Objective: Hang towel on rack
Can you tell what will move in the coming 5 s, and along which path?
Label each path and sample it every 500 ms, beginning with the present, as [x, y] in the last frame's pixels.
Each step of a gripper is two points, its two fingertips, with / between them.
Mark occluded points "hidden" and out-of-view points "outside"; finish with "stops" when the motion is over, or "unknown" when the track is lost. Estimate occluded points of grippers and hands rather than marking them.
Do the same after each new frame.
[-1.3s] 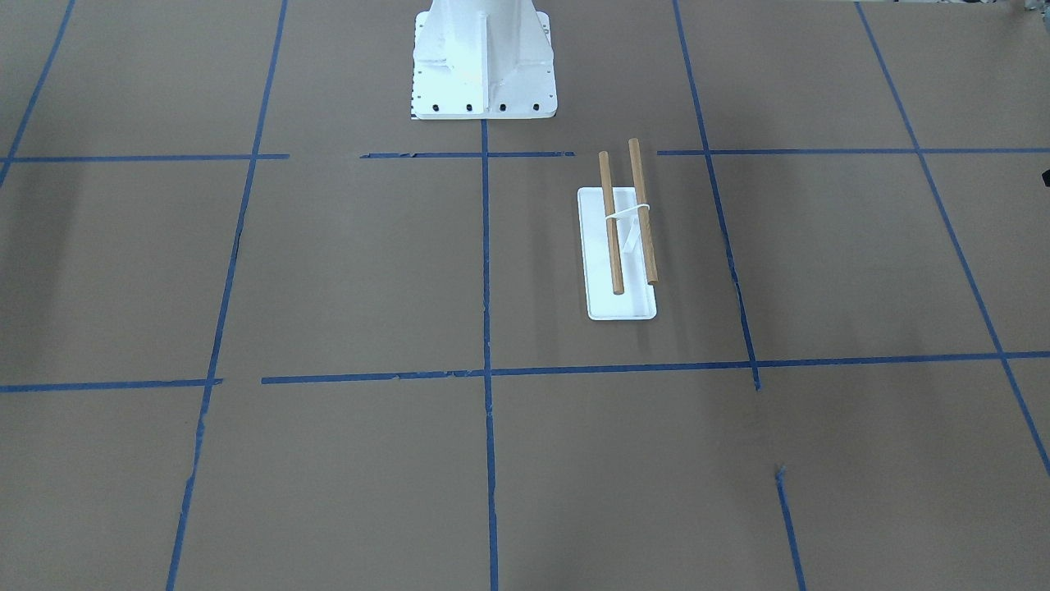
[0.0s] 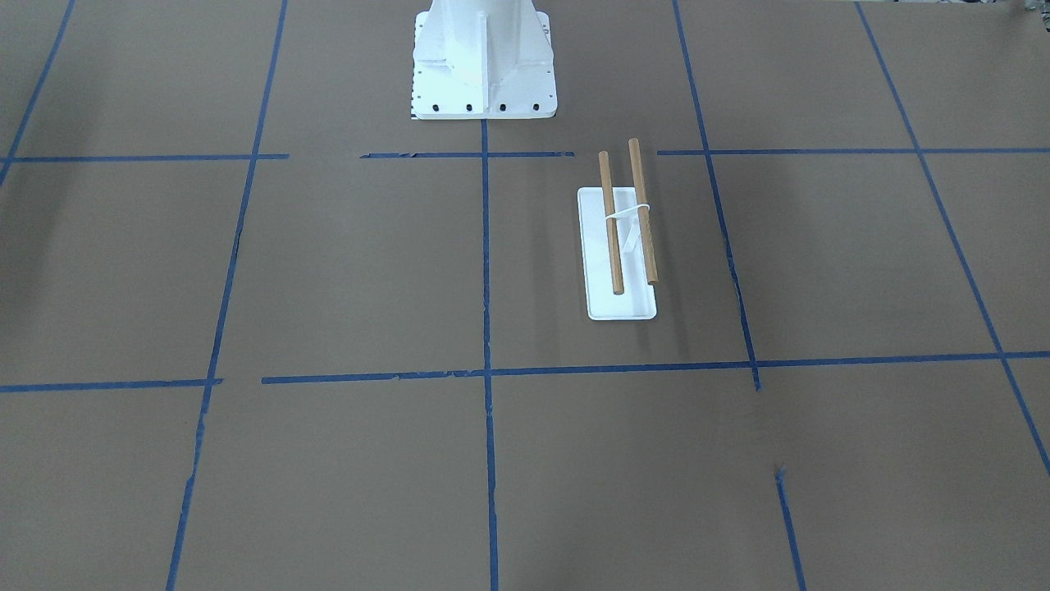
purple towel: hidden hidden hidden hidden hidden hidden hidden [16, 388] [146, 378] [247, 338] [334, 288]
robot's left gripper: outside outside outside outside outside outside outside [1005, 262]/[935, 244] [769, 232]/[715, 235] [642, 198]/[599, 221] [574, 196]/[533, 222]
robot's right gripper: outside outside outside outside outside outside outside outside [104, 341]/[99, 343] [247, 302]/[242, 303] [341, 241]/[337, 242]

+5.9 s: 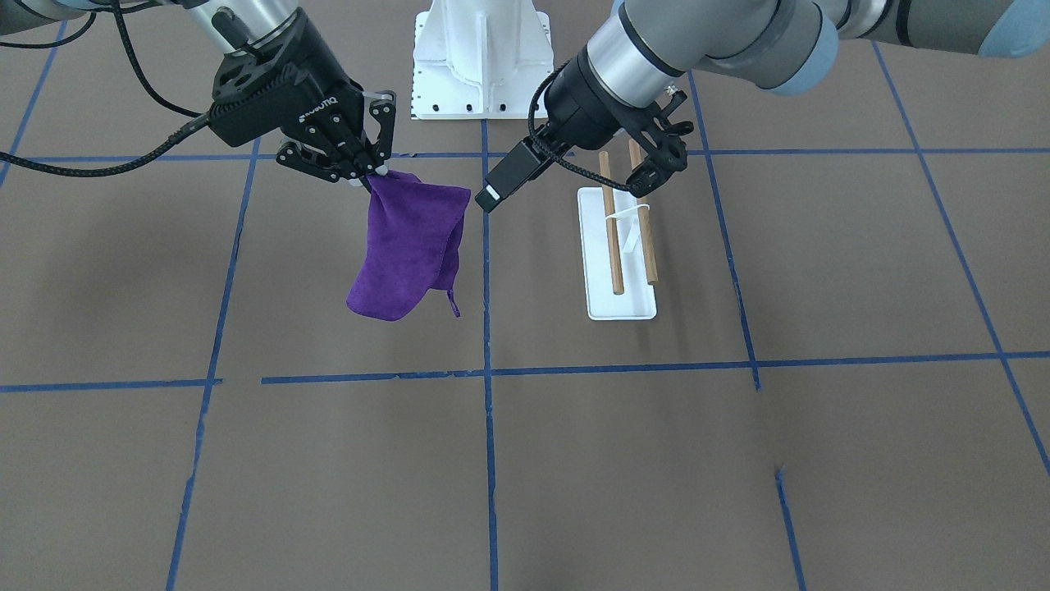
purple towel: [409, 245] [415, 240] [422, 236] [426, 232] [426, 230] [425, 227] [425, 228] [424, 230] [418, 235] [411, 240] [420, 235]
robot's left gripper: [523, 177]/[484, 205] [512, 173]/[475, 202] [497, 167]/[464, 192] [480, 172]/[463, 183] [480, 169]/[463, 178] [498, 172]/[475, 191] [502, 179]/[491, 211] [488, 188]/[485, 224] [478, 178]/[475, 217] [479, 174]/[475, 215] [469, 175]/[468, 217]
robot's right gripper: [390, 196]/[386, 198] [407, 186]/[402, 188] [410, 184]/[405, 186] [410, 183]/[406, 185] [410, 180]/[405, 182] [410, 175]/[406, 177] [407, 181]/[403, 183] [409, 180]/[405, 182] [406, 184]/[401, 186] [396, 192]/[392, 194] [407, 185]/[402, 187]

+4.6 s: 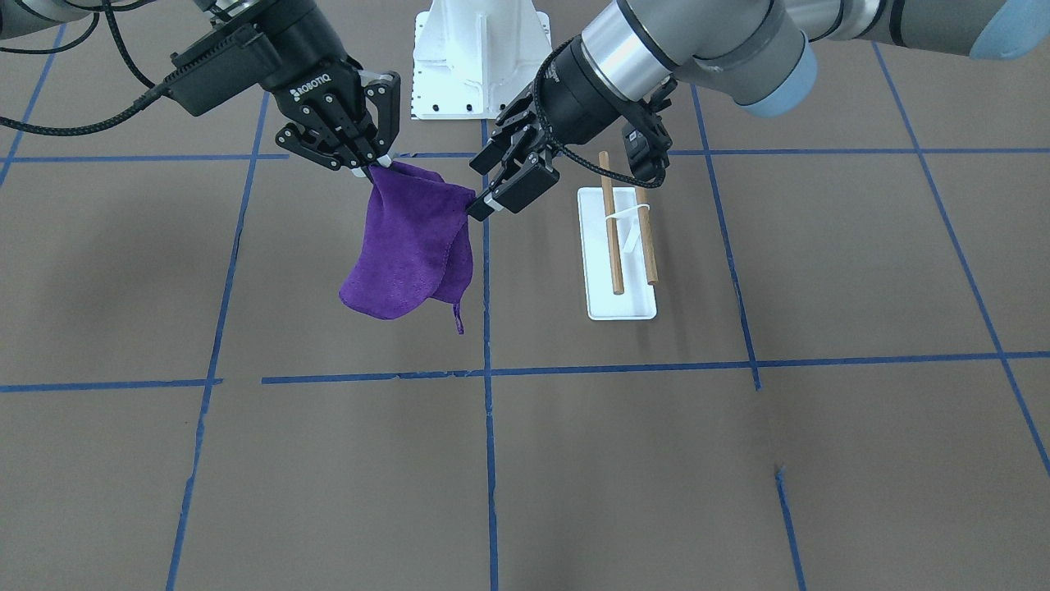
purple towel: [410, 241] [423, 233] [424, 233] [422, 235] [435, 240] [460, 248] [486, 255] [542, 255] [583, 252] [615, 248] [627, 246]
robot's left gripper: [476, 172]/[473, 214] [470, 178]/[469, 220] [468, 196]/[468, 212] [470, 195]/[469, 210] [470, 197]/[469, 205] [472, 199]/[472, 200] [489, 203]/[489, 204] [561, 207]/[561, 208] [639, 210]/[639, 211] [691, 217]/[691, 217] [715, 222]/[714, 222]
robot's right gripper: [397, 192]/[392, 194] [410, 183]/[406, 185] [416, 184]/[412, 186] [410, 189]/[406, 190] [410, 189]/[406, 191] [415, 187]/[399, 193] [415, 187]/[357, 201] [377, 208]/[305, 219] [316, 230]/[240, 241] [247, 247]/[169, 262] [213, 249]/[134, 267]

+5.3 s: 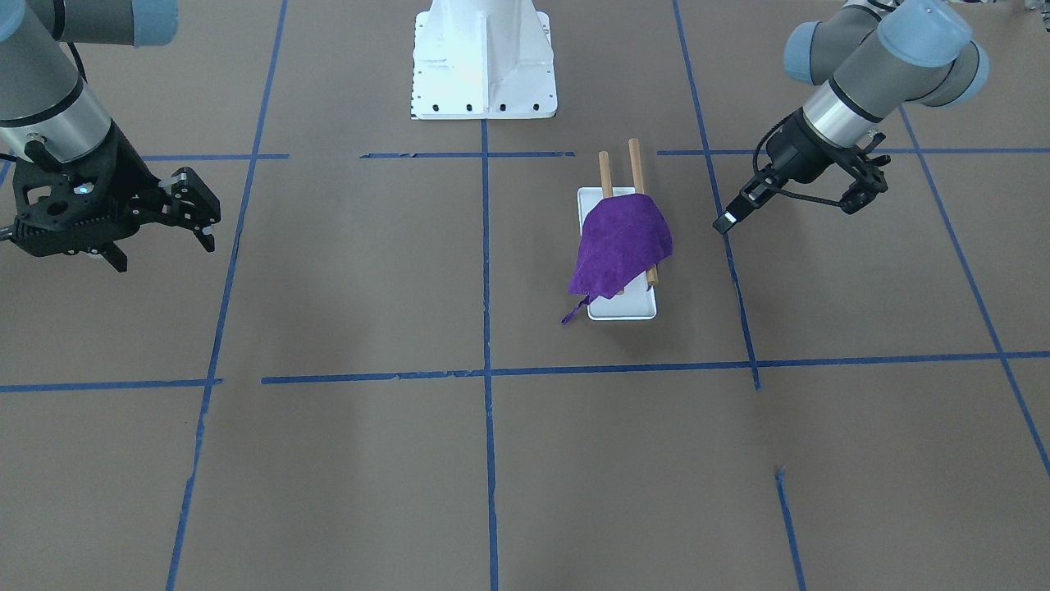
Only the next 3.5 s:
robot's left gripper: [720, 226]/[716, 230] [750, 228]/[720, 236] [888, 247]/[833, 237] outside/[981, 221] outside outside stops
robot's right gripper: [211, 248]/[131, 267] [184, 254]/[103, 270] [61, 277]/outside outside outside stops

